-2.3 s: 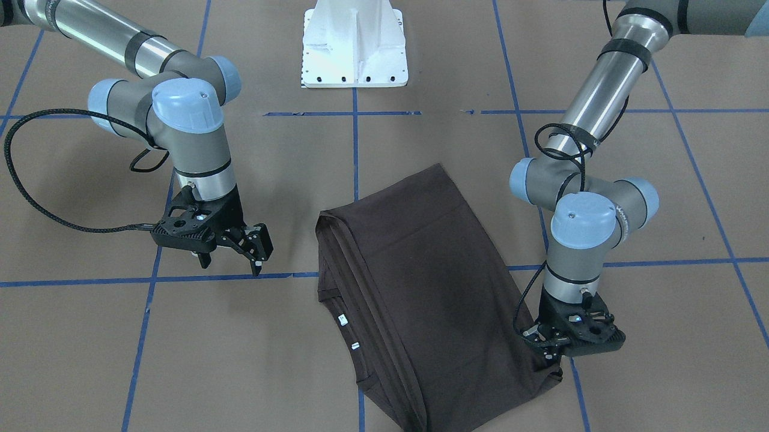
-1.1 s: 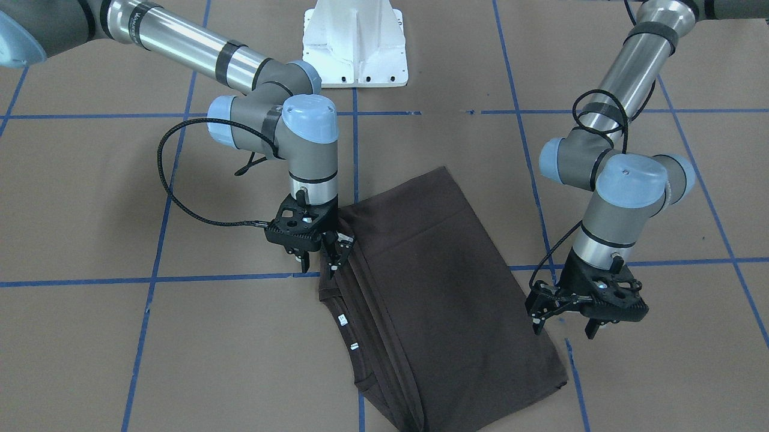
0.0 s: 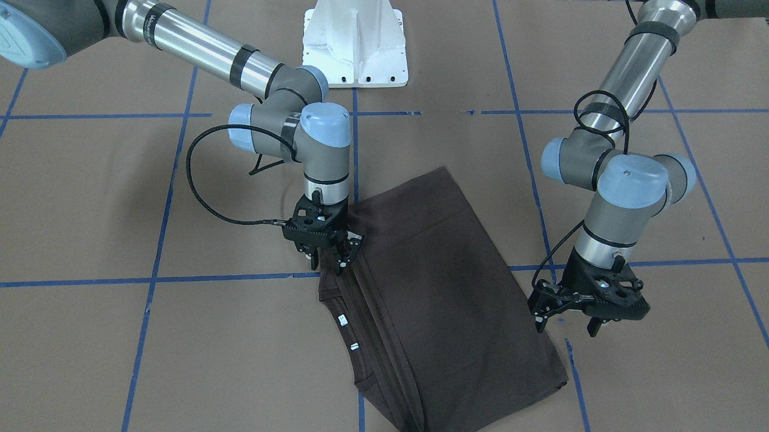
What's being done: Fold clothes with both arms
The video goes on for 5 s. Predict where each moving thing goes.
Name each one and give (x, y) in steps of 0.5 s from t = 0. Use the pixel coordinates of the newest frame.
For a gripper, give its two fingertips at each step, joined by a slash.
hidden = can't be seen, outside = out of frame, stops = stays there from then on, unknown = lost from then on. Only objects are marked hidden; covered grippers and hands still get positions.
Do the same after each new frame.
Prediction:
dark brown T-shirt: (436, 307) (436, 307) (435, 307) (426, 301) (399, 281) (354, 244) (348, 241) stops
robot's left gripper: (588, 334)/(540, 330) (588, 333)/(540, 329) (587, 332)/(539, 328) (586, 332)/(538, 328) (581, 331)/(534, 326) (573, 328)/(526, 323) (571, 327)/(523, 322) stops
robot's right gripper: (339, 273)/(317, 268) (341, 274)/(320, 270) (335, 272)/(324, 269) (328, 261)/(326, 261) (308, 214)/(307, 214) (281, 168)/(280, 168) (283, 162)/(270, 162) (307, 143)/(267, 147) (310, 140)/(289, 144) (309, 137)/(295, 141) (303, 138)/(302, 138)

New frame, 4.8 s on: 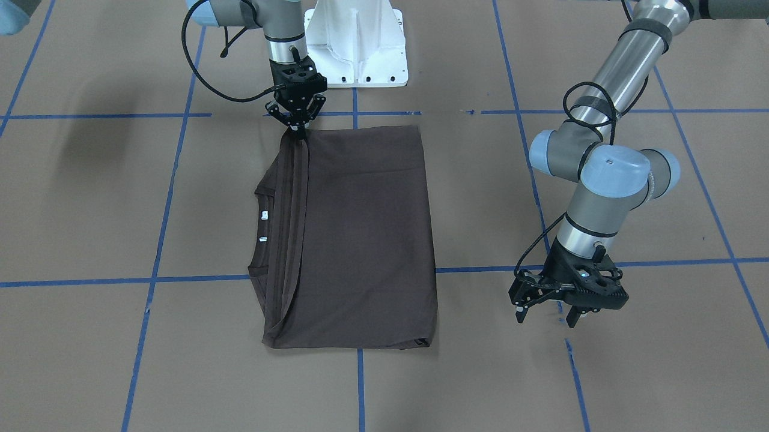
robot's left gripper: (567, 325)/(521, 320) (568, 321)/(522, 316) (566, 319)/(520, 315) (564, 318)/(518, 314) (564, 318)/(518, 314) (563, 318)/(517, 313) (562, 317)/(517, 313) (561, 317)/(516, 312) (559, 316)/(513, 311) (519, 284)/(477, 277) (463, 196)/(429, 189)
robot's right gripper: (307, 137)/(298, 139) (306, 137)/(300, 139) (304, 136)/(304, 136) (305, 136)/(303, 137) (308, 136)/(298, 139) (305, 138)/(299, 140) (300, 139)/(300, 139) (278, 139)/(278, 139) (290, 133)/(274, 134) (302, 119)/(260, 127) (286, 135)/(244, 140)

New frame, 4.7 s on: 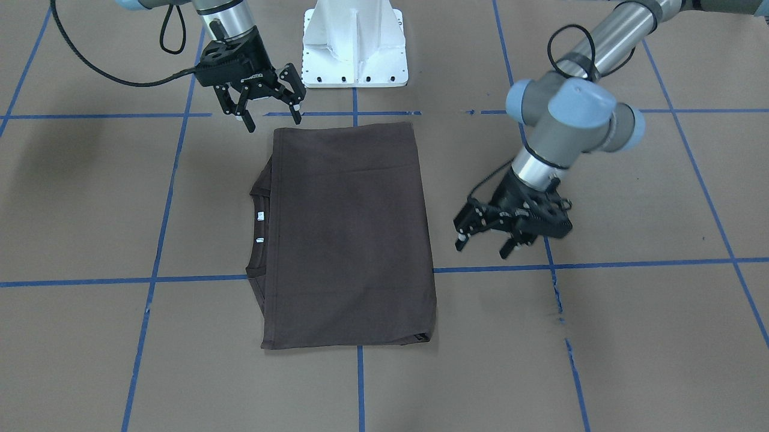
robot's left gripper: (500, 256)/(459, 249) (447, 178)/(416, 174) (422, 155)/(400, 155) (420, 146)/(397, 148) (416, 140)/(394, 142) (414, 133)/(392, 135) (408, 128)/(387, 130) (397, 129)/(393, 129) stops
robot's right gripper: (297, 124)/(255, 132) (284, 138)/(243, 142) (288, 144)/(250, 146) (287, 149)/(248, 151) (287, 149)/(248, 151) (287, 149)/(248, 151) (286, 149)/(248, 151) (286, 150)/(248, 151) (281, 158)/(247, 153) (287, 156)/(258, 147) (303, 150)/(273, 138)

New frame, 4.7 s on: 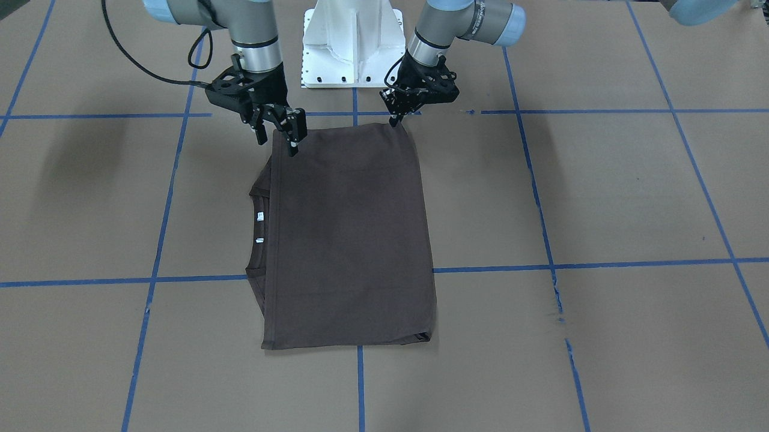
dark brown T-shirt: (345, 238) (345, 238) (345, 238) (345, 238) (345, 238) (345, 238) (345, 238) (351, 212) (356, 185) (359, 172) (358, 172)
robot's left gripper: (393, 126)/(392, 126) (393, 126)/(392, 126) (393, 125)/(391, 125) (393, 125)/(391, 125) (393, 124)/(392, 125) (393, 124)/(392, 124) (393, 124)/(392, 124) (392, 122)/(390, 122) (394, 87)/(392, 87) (410, 35)/(408, 35) (412, 73)/(410, 73)
robot's right gripper: (294, 154)/(265, 144) (304, 150)/(274, 138) (305, 149)/(278, 138) (307, 146)/(280, 136) (306, 147)/(280, 137) (304, 149)/(280, 139) (295, 147)/(293, 146) (295, 147)/(294, 146) (304, 121)/(303, 120) (294, 59)/(292, 58) (300, 99)/(298, 98)

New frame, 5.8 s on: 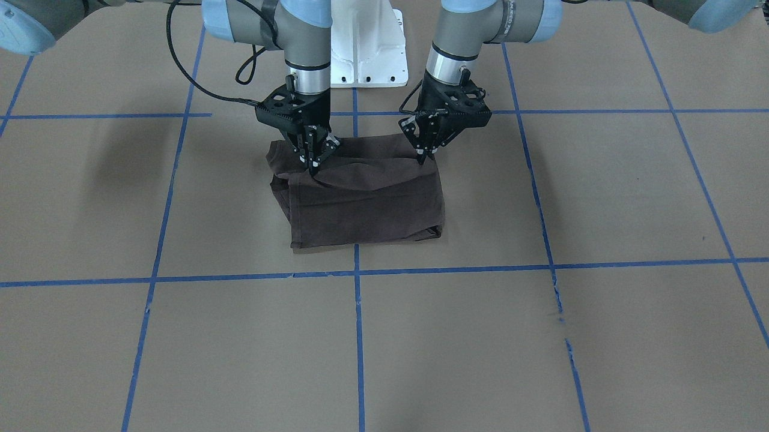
robot's left gripper: (423, 163)/(421, 163) (431, 196)/(429, 196) (429, 209)/(428, 209) (439, 210)/(420, 210) (463, 207)/(421, 203) (465, 206)/(422, 202) (465, 206)/(423, 202) (465, 203)/(423, 199) (464, 201)/(421, 197) stops
robot's right gripper: (313, 174)/(311, 173) (318, 203)/(316, 202) (316, 207)/(314, 206) (322, 207)/(306, 203) (343, 190)/(303, 187) (343, 187)/(303, 189) (336, 195)/(296, 197) (320, 218)/(277, 218) (301, 263)/(255, 261) (304, 277)/(256, 277) (312, 249)/(265, 252)

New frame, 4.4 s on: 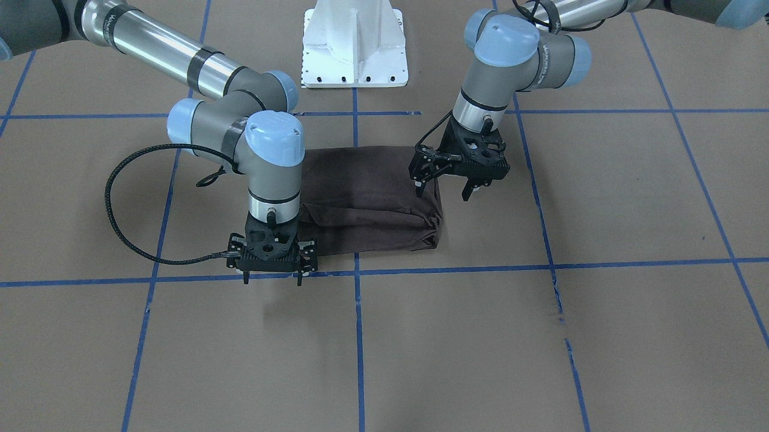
robot's left gripper: (462, 200)/(420, 196) (461, 202)/(420, 199) (449, 201)/(409, 199) (444, 204)/(405, 202) (446, 212)/(407, 212) (464, 248)/(422, 252) (480, 271)/(436, 273) (476, 267)/(431, 265) (477, 266)/(432, 265) stops
robot's right gripper: (299, 282)/(251, 280) (314, 253)/(266, 255) (311, 245)/(263, 248) (311, 245)/(263, 248) (311, 245)/(263, 248) (310, 245)/(262, 248) (323, 232)/(276, 235) (332, 215)/(289, 215) (323, 220)/(281, 220) (292, 255)/(248, 253) (266, 284)/(219, 281)

